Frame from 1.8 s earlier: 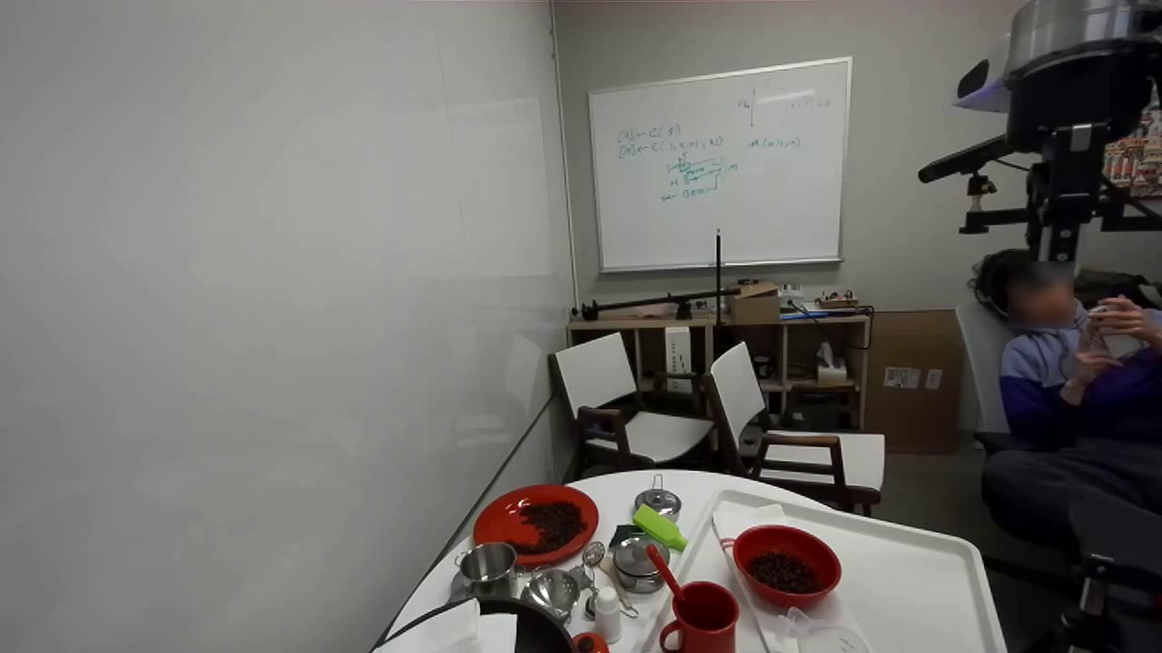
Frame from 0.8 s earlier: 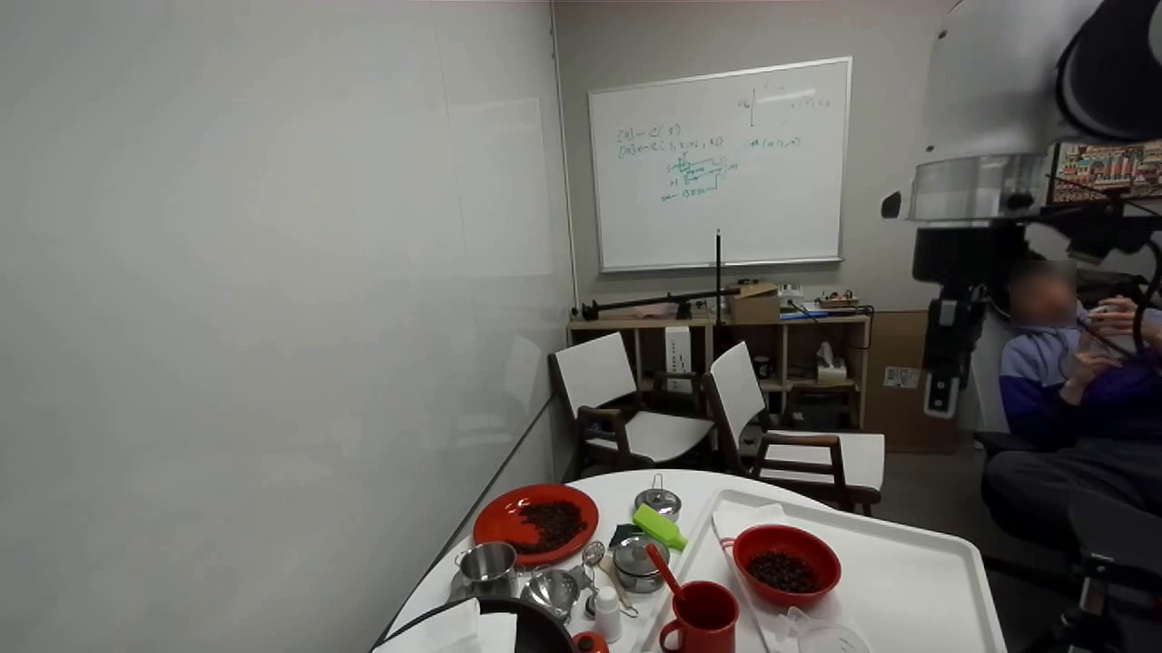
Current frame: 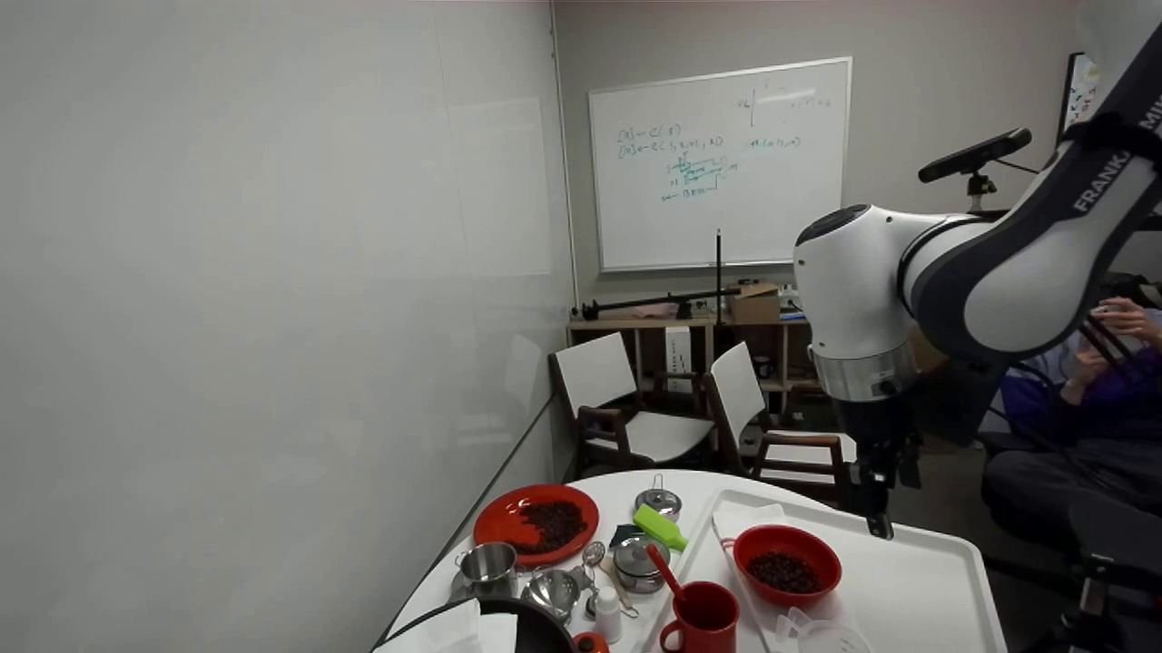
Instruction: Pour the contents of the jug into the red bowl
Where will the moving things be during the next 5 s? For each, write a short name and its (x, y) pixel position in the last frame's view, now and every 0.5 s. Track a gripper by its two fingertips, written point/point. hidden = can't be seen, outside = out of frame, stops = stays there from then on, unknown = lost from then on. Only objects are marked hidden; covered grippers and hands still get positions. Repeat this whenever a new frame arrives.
gripper: (907, 486)/(879, 533) (910, 486)/(877, 532) (885, 488)/(838, 525) (857, 536)/(823, 581) (853, 559)/(823, 604) (845, 568)/(811, 611) (828, 582)/(794, 628) (824, 580)/(784, 621) (817, 587)/(772, 621) (820, 610)/(788, 633) (813, 632)/(801, 642)

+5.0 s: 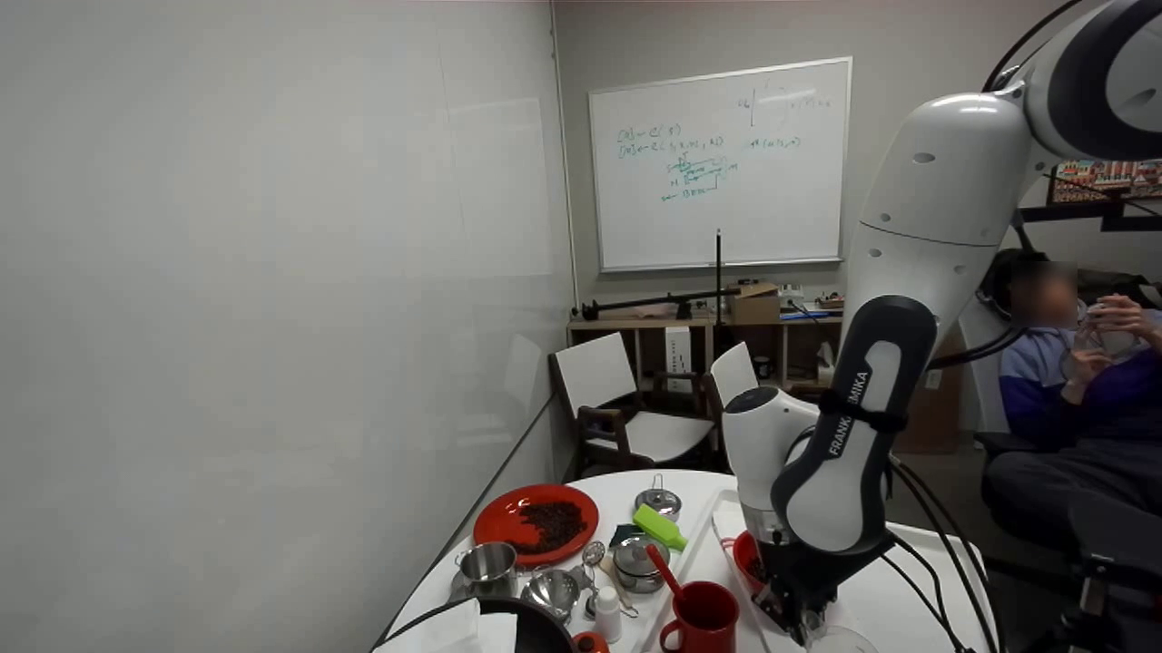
clear plastic measuring jug: (833, 648) (837, 626) (835, 568) (820, 532) (805, 505) hidden hidden hidden hidden (773, 439) (776, 443)
gripper: (813, 632)/(801, 642) (806, 598)/(794, 606) (809, 530)/(797, 538) (801, 495)/(788, 501) (792, 469)/(779, 474) (786, 444)/(773, 448) (786, 422)/(772, 425) (786, 412)/(773, 414) (780, 403)/(766, 405) (763, 413)/(750, 416) (768, 416)/(754, 419)

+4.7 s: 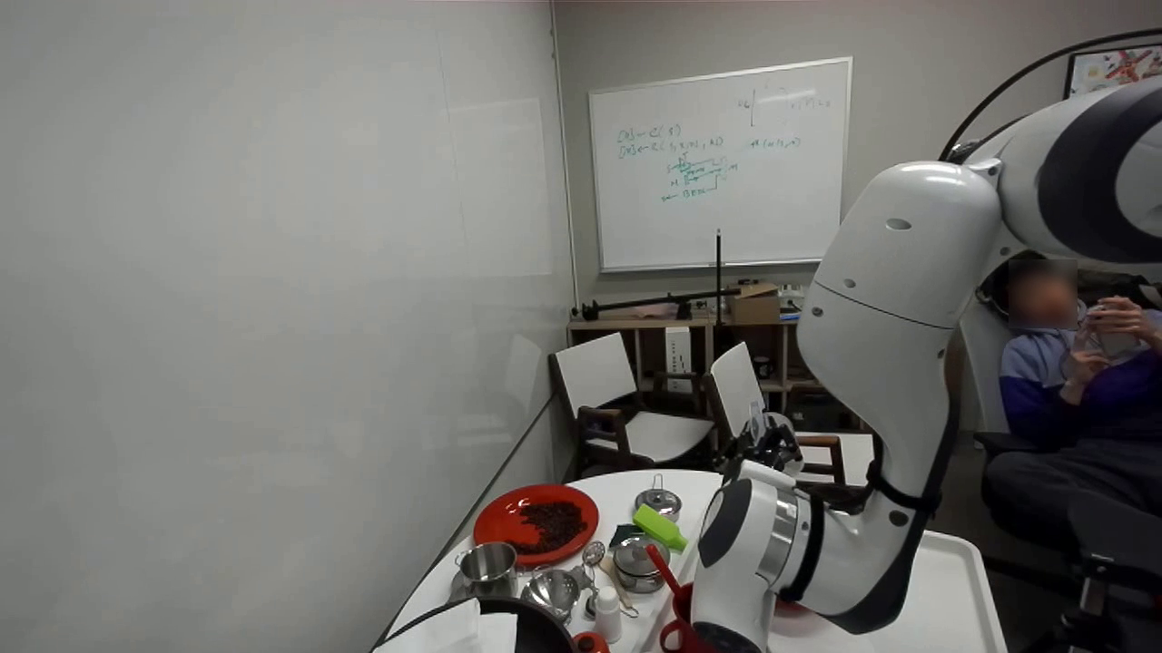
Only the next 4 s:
clear plastic measuring jug: (773, 439) (778, 446) (783, 454) (786, 459) hidden hidden hidden hidden hidden
gripper: (764, 416)/(750, 419) (770, 415)/(757, 418) (773, 415)/(760, 418) (763, 444)/(752, 450) (746, 461)/(736, 469) (729, 468)/(720, 479) (723, 513)/(715, 526) (730, 578)/(724, 592) (767, 649)/outside

